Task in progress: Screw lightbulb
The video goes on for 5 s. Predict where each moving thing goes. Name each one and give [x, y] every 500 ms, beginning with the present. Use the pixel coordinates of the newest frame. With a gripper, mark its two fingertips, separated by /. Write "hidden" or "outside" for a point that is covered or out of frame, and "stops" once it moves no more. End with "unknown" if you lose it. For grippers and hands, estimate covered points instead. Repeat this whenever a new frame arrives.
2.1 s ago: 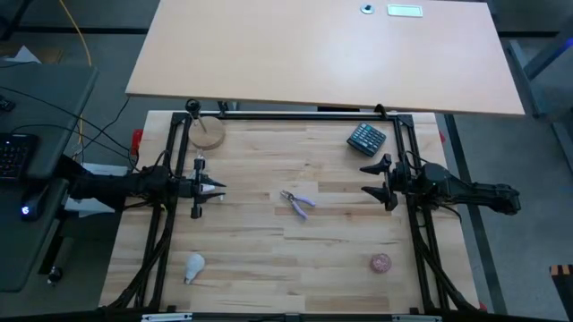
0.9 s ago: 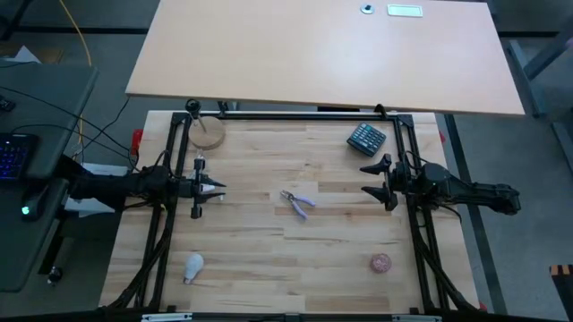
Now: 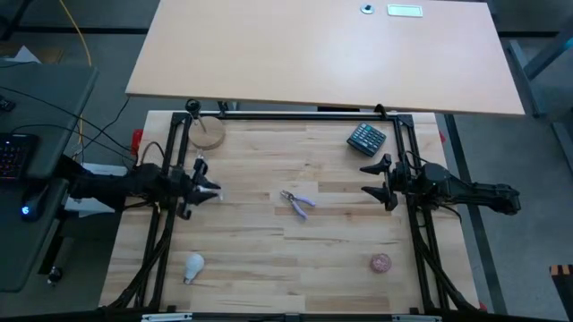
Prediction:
robot's left gripper: [219, 188]/[216, 194] [208, 165]/[206, 170] [208, 160]/[206, 165] [209, 161]/[207, 166] [208, 162]/[207, 166] [221, 155]/[221, 159] [246, 151]/[247, 152] [226, 129]/[226, 129] [208, 141]/[210, 141] [204, 132]/[214, 131] [193, 129]/[205, 127]
robot's right gripper: [361, 187]/[360, 170] [361, 187]/[360, 170] [361, 187]/[360, 170] [361, 187]/[359, 170] [361, 187]/[359, 170] [361, 187]/[359, 170] [360, 187]/[359, 170] [412, 133]/[403, 126] [373, 139]/[371, 135] [373, 135]/[369, 134] [372, 135]/[371, 133]

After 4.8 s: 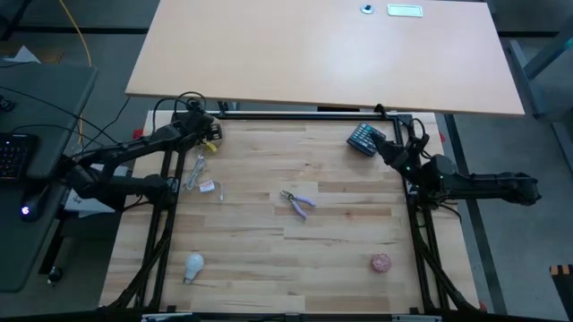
lamp with round wooden base: [204, 128] [204, 128] [206, 126] [214, 122] [240, 131] [270, 150] [302, 158] stops
robot's left gripper: [195, 131]/[207, 129] [195, 128]/[206, 124] [201, 126]/[204, 125] [218, 119]/[219, 119] [246, 132]/[247, 132] [276, 152]/[277, 153] [303, 159]/[303, 161] [307, 160]/[307, 162] [312, 159]/[312, 161] [308, 160]/[308, 162] [287, 144]/[289, 157]
robot's right gripper: [372, 136]/[370, 134] [373, 135]/[371, 132] [372, 135]/[371, 133] [371, 136]/[371, 133] [374, 136]/[371, 133] [367, 142]/[360, 144] [338, 159]/[336, 165] [319, 163]/[321, 166] [314, 164]/[315, 167] [315, 163]/[315, 165] [318, 157]/[318, 158]

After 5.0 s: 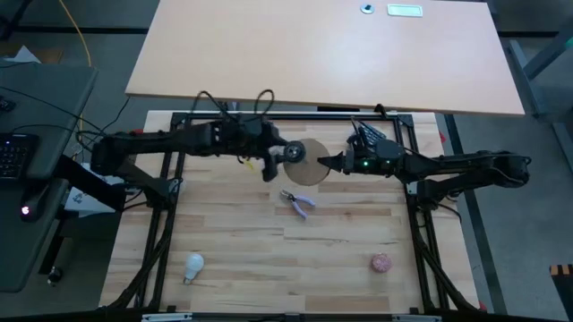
lamp with round wooden base: [304, 160] [311, 150] [310, 141] [308, 132] [305, 123] [305, 117] [304, 121] [303, 118] [283, 123] [264, 128] [244, 133]
robot's left gripper: [287, 144]/[289, 157] [272, 157]/[276, 163] [283, 143]/[284, 143] [290, 131]/[290, 132] [277, 123]/[282, 139] [286, 129]/[285, 140] [294, 129]/[293, 140] [292, 131]/[292, 137] [272, 142]/[273, 149] [252, 158]/[253, 166] [236, 147]/[239, 154]
robot's right gripper: [318, 157]/[318, 158] [324, 147]/[322, 146] [326, 124]/[325, 123] [318, 120]/[317, 120] [319, 122]/[318, 123] [318, 124]/[317, 129] [317, 127]/[316, 131] [317, 126]/[315, 134] [326, 123]/[323, 126] [322, 180]/[324, 170] [307, 205]/[308, 192]

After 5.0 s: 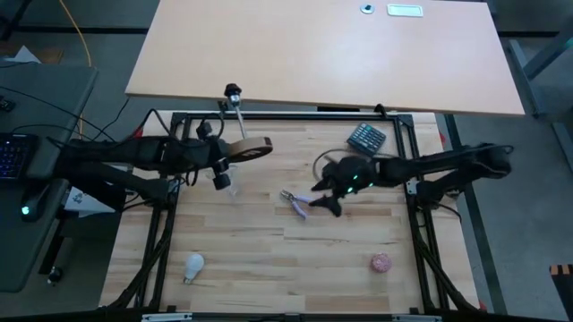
lamp with round wooden base: [244, 133] [235, 126] [223, 119] [228, 132] [211, 164] [197, 192] [178, 230] [157, 273] [152, 290] [154, 296] [175, 280]
white lightbulb: [193, 267] [193, 267] [193, 267] [193, 267] [193, 267] [193, 267] [193, 267] [193, 267] [193, 267] [195, 248] [202, 210]
robot's left gripper: [236, 147]/[239, 154] [227, 139]/[230, 146] [215, 132]/[219, 139] [219, 146]/[221, 154] [211, 171]/[212, 178] [185, 196]/[183, 203] [166, 226]/[161, 233] [144, 260]/[140, 265] [138, 282]/[133, 286] [151, 287]/[145, 292] [179, 259]/[174, 266]
robot's right gripper: [307, 205]/[308, 192] [244, 217]/[244, 217] [202, 254]/[202, 254] [202, 252]/[202, 252] [205, 261]/[205, 261] [237, 251]/[237, 251] [297, 212]/[297, 212] [309, 206]/[309, 206] [308, 212]/[308, 212] stops

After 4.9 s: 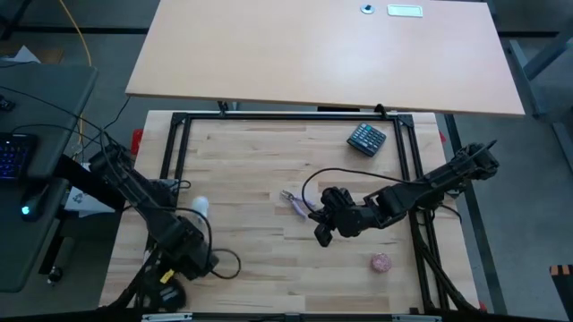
lamp with round wooden base: [171, 284] [190, 264] [210, 243] [229, 223] [231, 212] [210, 209] [222, 219] [250, 229] [223, 221] [215, 239] [213, 254]
white lightbulb: [200, 209] [209, 212] [219, 215] [229, 217] [237, 200] [235, 189] [241, 191] [301, 235] [278, 275] [265, 274] [259, 274]
robot's left gripper: [168, 271]/[163, 277] [179, 222]/[181, 229] [180, 236]/[181, 242] [226, 229]/[229, 235] [234, 211]/[235, 218] [198, 216]/[199, 223] [212, 223]/[213, 230] [238, 236]/[239, 242] [212, 221]/[212, 228] [191, 252]/[190, 259] [200, 265]/[199, 273]
robot's right gripper: [309, 215]/[309, 215] [308, 213]/[308, 213] [308, 211]/[308, 211] [308, 211]/[308, 211] [305, 212]/[305, 212] [299, 205]/[299, 205] [298, 204]/[298, 204] [300, 212]/[300, 212] [289, 287]/[293, 276] [273, 294]/[275, 279] [262, 272]/[260, 256]

